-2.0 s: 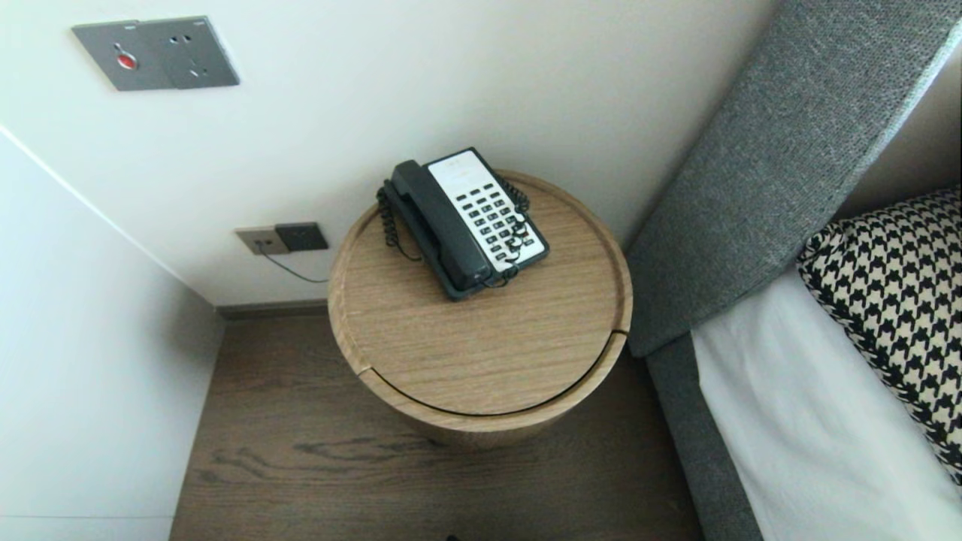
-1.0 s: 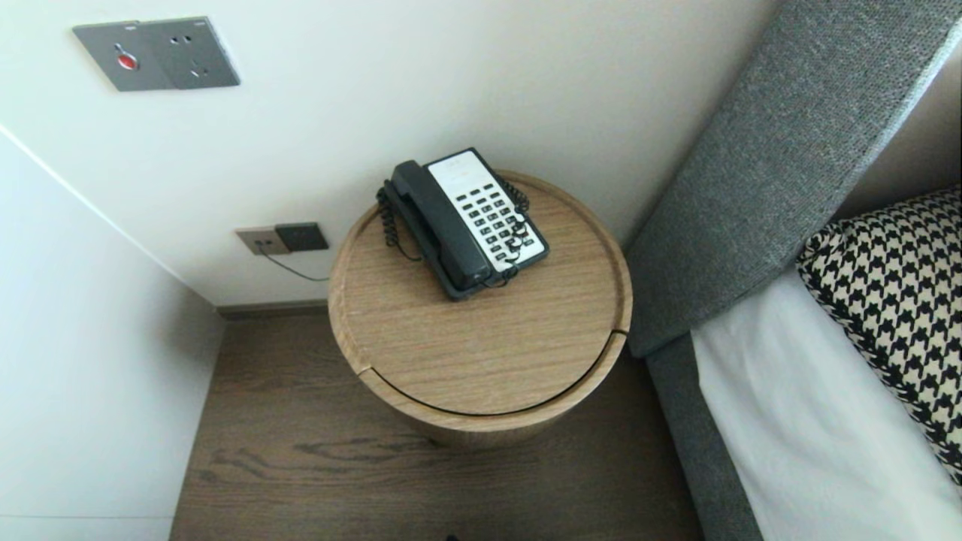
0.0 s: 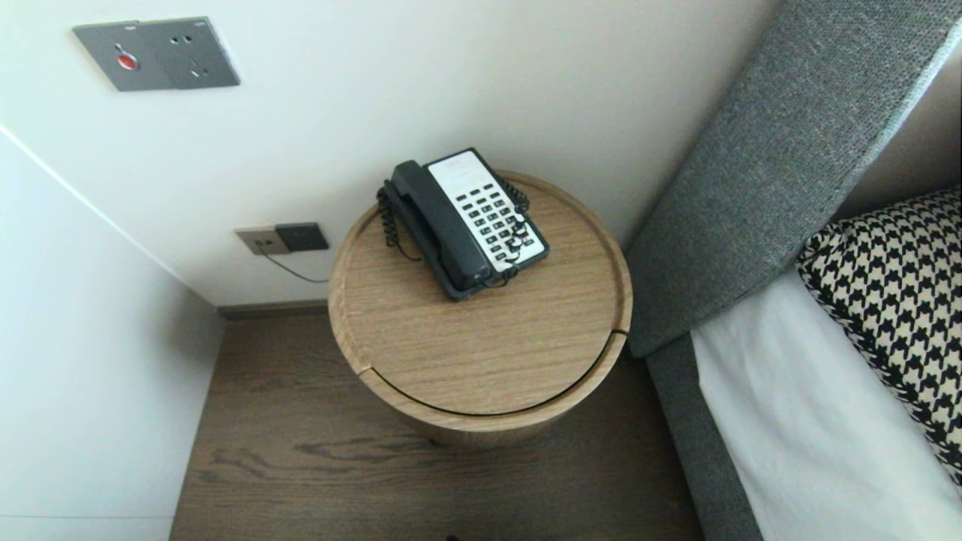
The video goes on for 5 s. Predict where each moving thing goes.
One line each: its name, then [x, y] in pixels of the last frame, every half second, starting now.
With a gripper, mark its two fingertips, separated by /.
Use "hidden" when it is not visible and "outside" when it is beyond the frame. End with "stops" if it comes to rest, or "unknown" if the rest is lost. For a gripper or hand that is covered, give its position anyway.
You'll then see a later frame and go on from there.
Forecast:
robot's right gripper: outside outside outside outside outside [857, 338]/[860, 337] [714, 345]/[717, 345] [628, 372]/[630, 371] [602, 379]/[604, 378] [583, 364]/[585, 363] [578, 362]/[580, 361]

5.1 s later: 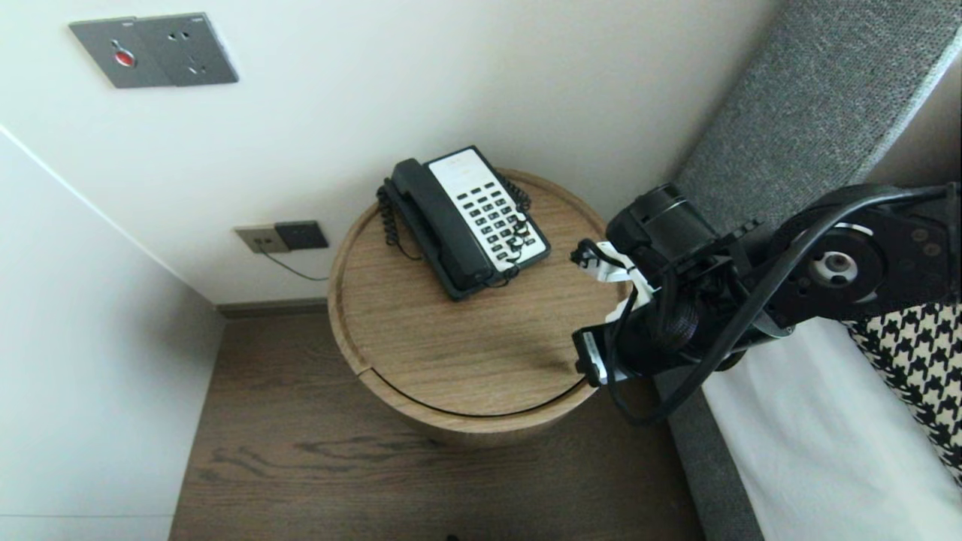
wooden drawer with curved front: [487, 334] [487, 334] [487, 334] [487, 334] [488, 340] [490, 350] [493, 372] [498, 396] [501, 407] stops
robot's right gripper: [581, 367]/[583, 367] [593, 387]/[596, 386] [596, 379]/[599, 379] [590, 376]/[592, 375] [591, 392]/[593, 391] [595, 403]/[597, 402] [609, 430]/[611, 429] [630, 474]/[633, 473] [661, 508]/[663, 507] [616, 459]/[618, 458] [584, 452]/[586, 451]

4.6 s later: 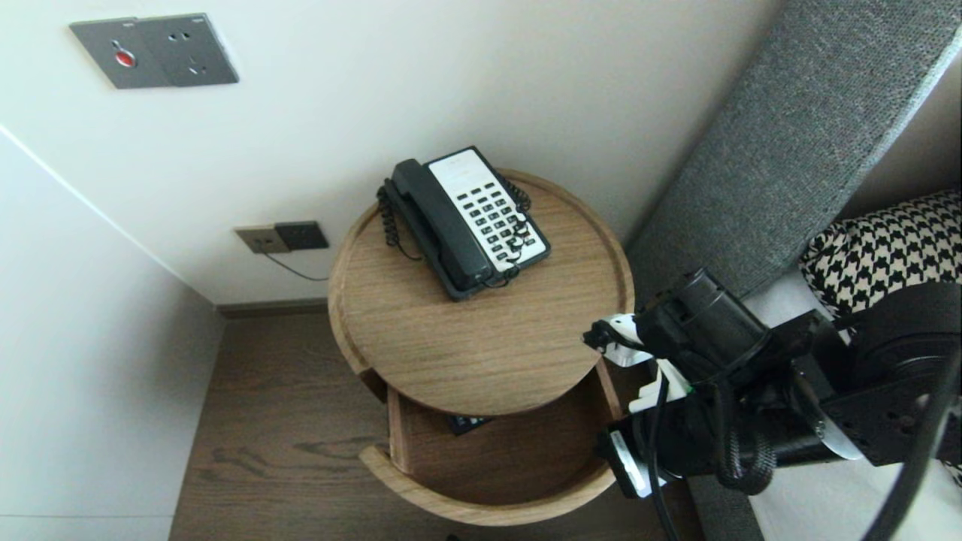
wooden drawer with curved front: [501, 407] [501, 407] [506, 431] [513, 462] [517, 483] [520, 491] stops
black remote control: [507, 395] [507, 395] [512, 415] [517, 441] [522, 460] [525, 467] stops
robot's right gripper: [600, 451]/[603, 449] [586, 457]/[588, 456] [602, 481]/[604, 480] [615, 525]/[617, 524] outside outside [629, 495]/[631, 493] [631, 469]/[632, 466] [633, 475]/[634, 471] [626, 465]/[626, 462] [609, 465]/[608, 461]

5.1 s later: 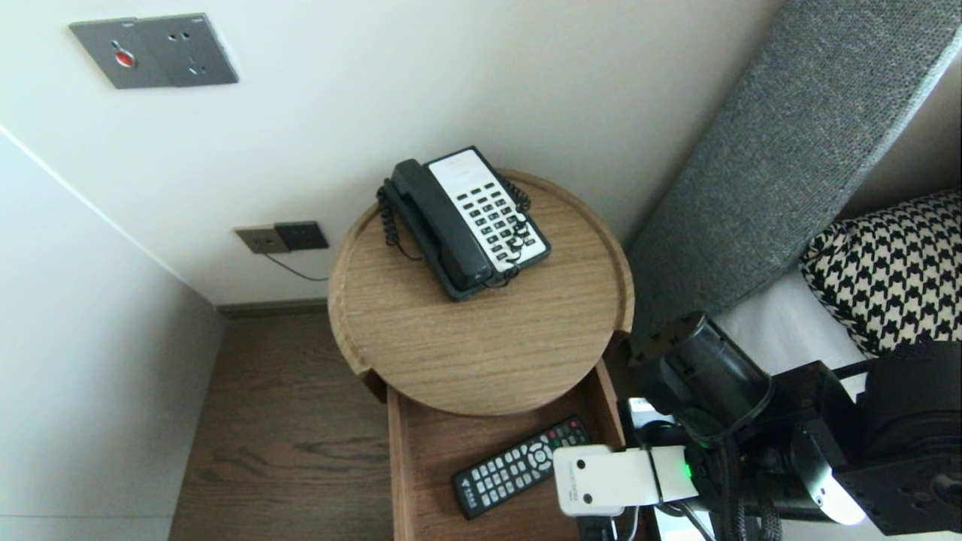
robot's right gripper: [606, 467]/[605, 463] [592, 468]/[589, 456] [581, 499]/[564, 435] [568, 502]/[552, 418] [554, 498]/[540, 408] [545, 511]/[529, 419] [546, 516]/[529, 421] [548, 512]/[533, 417] [544, 505]/[530, 411] [532, 495]/[522, 404] [536, 501]/[525, 410]

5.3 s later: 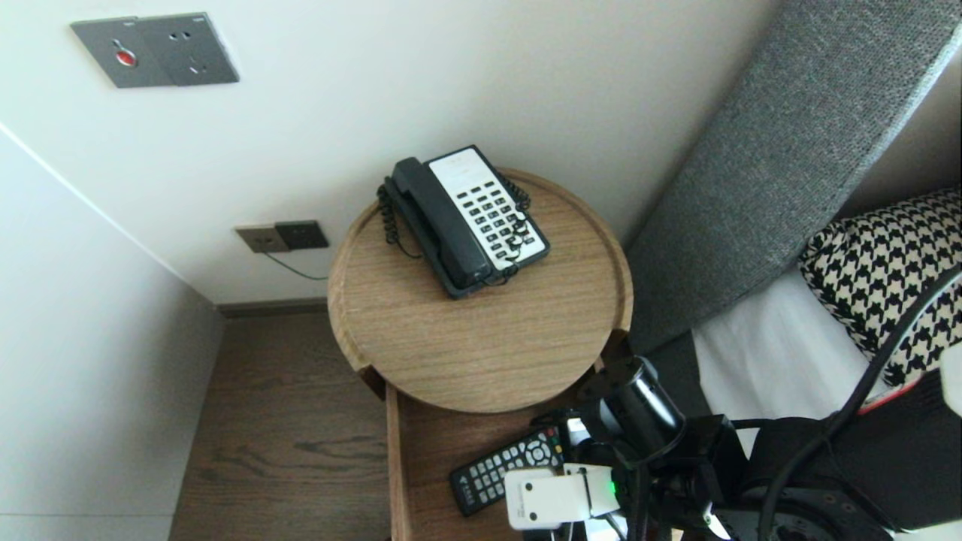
robot's right gripper: [551, 518]/[536, 423] outside/[550, 440] outside/[557, 460] outside/[571, 477] outside/[563, 466] outside/[553, 455] outside/[550, 454] outside/[531, 449] outside/[520, 444] [517, 539]/[517, 442] [514, 536]/[514, 441]

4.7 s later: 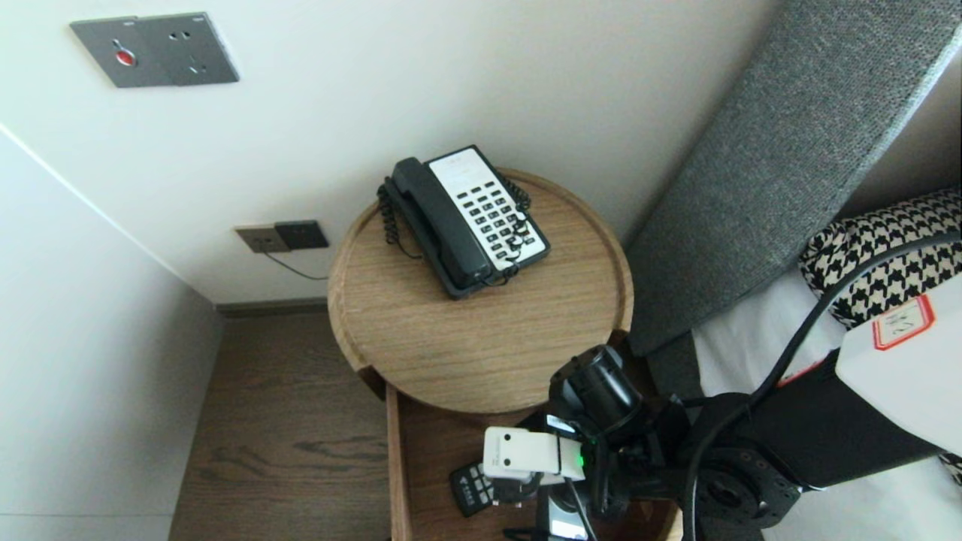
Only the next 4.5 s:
black remote control: [520, 464] [523, 469] [524, 466] [525, 464] [525, 467] [538, 479] [538, 466] [536, 460] [532, 462] [528, 464]
robot's right gripper: [513, 536]/[514, 439] [521, 539]/[519, 444] [542, 526]/[538, 436] [551, 526]/[547, 437] [553, 509]/[551, 462] [558, 508]/[556, 462] [556, 493]/[555, 448] [553, 485]/[553, 439] [548, 493]/[547, 446] [545, 491]/[544, 442]

